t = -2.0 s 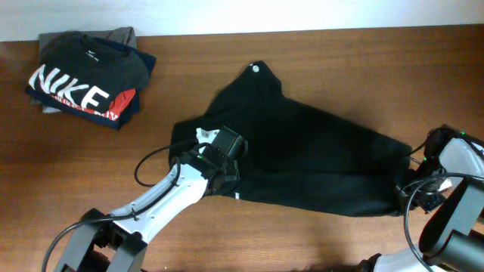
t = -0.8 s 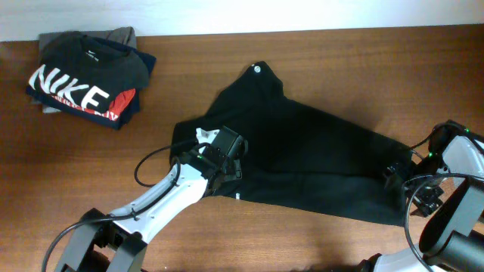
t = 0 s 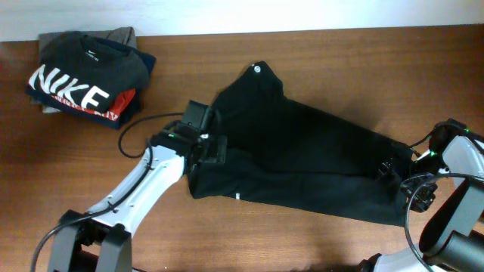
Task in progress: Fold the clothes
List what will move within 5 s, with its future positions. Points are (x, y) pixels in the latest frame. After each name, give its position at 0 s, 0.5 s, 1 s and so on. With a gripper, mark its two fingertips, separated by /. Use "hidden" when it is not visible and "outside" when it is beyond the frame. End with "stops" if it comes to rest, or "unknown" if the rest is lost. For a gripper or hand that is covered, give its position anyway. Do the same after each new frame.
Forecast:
robot's left gripper: (187, 145)/(219, 148) (200, 151)/(227, 159) (210, 153)/(220, 157) (217, 144)/(217, 144) (220, 128)/(220, 129) (214, 125)/(221, 128) (194, 125)/(227, 134) (178, 134)/(212, 128) (154, 149)/(187, 136) stops
robot's right gripper: (377, 179)/(403, 206) (377, 179)/(403, 206) (377, 179)/(403, 206) (377, 179)/(403, 206) (377, 179)/(403, 206) (380, 179)/(403, 203) (372, 165)/(395, 188) (317, 148)/(344, 149) (276, 165)/(300, 153) (271, 172)/(286, 163) (270, 172)/(283, 161)

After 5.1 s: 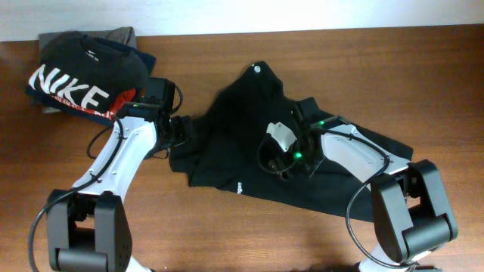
robot's left gripper: (155, 149)/(188, 136) (155, 149)/(188, 136) (155, 149)/(188, 136) (155, 149)/(188, 136) (155, 149)/(188, 136) (155, 149)/(188, 136) (196, 158)/(230, 159) (209, 169)/(242, 173) (221, 166)/(236, 168) (229, 165)/(229, 165) (204, 161)/(204, 161)
robot's right gripper: (269, 172)/(282, 162) (270, 170)/(279, 161) (274, 168)/(278, 163) (276, 164)/(276, 164) (284, 153)/(284, 152) (287, 154)/(290, 153) (309, 152)/(345, 153) (334, 176)/(334, 176) (351, 196)/(352, 196) (352, 200)/(353, 200) (355, 200)/(355, 200)

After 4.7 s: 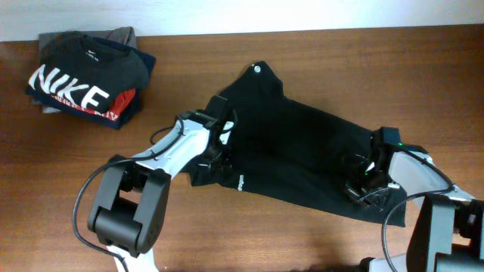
black t-shirt: (290, 150) (288, 150) (292, 152) (299, 154) (302, 156) stops
robot's left gripper: (223, 165)/(223, 165) (200, 160)/(200, 160) (210, 160)/(210, 160) (236, 162)/(243, 163) (231, 160)/(249, 162) stops
robot's right gripper: (353, 200)/(353, 201) (355, 200)/(355, 200) (374, 205)/(374, 205) (394, 213)/(394, 213) (413, 209)/(413, 209) (385, 189)/(385, 189) (330, 175)/(330, 175) (314, 176)/(314, 176) (313, 179)/(313, 179) (310, 176)/(310, 176) (314, 164)/(314, 164)

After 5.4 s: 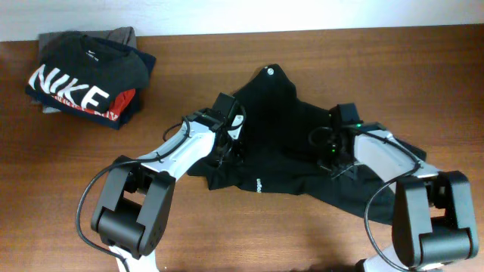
robot's left gripper: (236, 157)/(243, 158) (214, 139)/(233, 140) (229, 149)/(230, 149) (227, 154)/(228, 154) (207, 146)/(207, 146) (203, 136)/(207, 136) (212, 93)/(233, 95) (242, 52)/(263, 54) (273, 64)/(292, 69) (258, 59)/(278, 63) (255, 66)/(273, 70)
robot's right gripper: (330, 169)/(330, 169) (346, 166)/(346, 166) (361, 184)/(361, 184) (365, 198)/(365, 198) (367, 201)/(367, 201) (383, 192)/(383, 192) (392, 135)/(420, 162) (411, 140)/(436, 171) (406, 146)/(431, 176) (400, 155)/(425, 185) (399, 156)/(424, 185)

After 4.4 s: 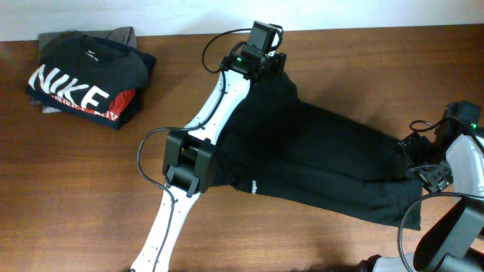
robot's left gripper: (262, 57)/(282, 61) (253, 66)/(272, 70) (259, 67)/(277, 72) (265, 70)/(272, 72) (266, 70)/(271, 72) (266, 70)/(271, 72) (266, 70)/(272, 72) (269, 70)/(269, 70) (272, 68)/(272, 68) (261, 70)/(261, 70) (243, 84)/(243, 84)
robot's right gripper: (400, 155)/(424, 185) (399, 156)/(425, 185) (398, 156)/(424, 185) (410, 153)/(434, 181) (430, 131)/(450, 160) (420, 144)/(435, 164) (418, 149)/(429, 164) (423, 157)/(423, 157) (421, 159)/(422, 159) (420, 161)/(420, 162) (417, 167)/(417, 167)

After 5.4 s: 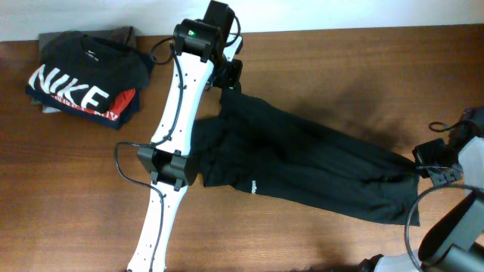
black t-shirt: (297, 160) (296, 164) (295, 169) (293, 172) (290, 173) stops
robot's left gripper: (229, 83)/(229, 83) (229, 87)/(229, 87) (220, 113)/(220, 113) (211, 132)/(211, 132) (200, 131)/(200, 131) (193, 130)/(203, 132) (189, 130)/(206, 134) stops
robot's right gripper: (419, 170)/(420, 170) (418, 179)/(418, 179) (416, 185)/(416, 185) (419, 191)/(419, 191) (421, 198)/(421, 198) (423, 199)/(424, 201) (419, 194)/(429, 210) (414, 197)/(415, 198) (408, 193)/(408, 193) (412, 183)/(412, 183) (407, 170)/(420, 187)

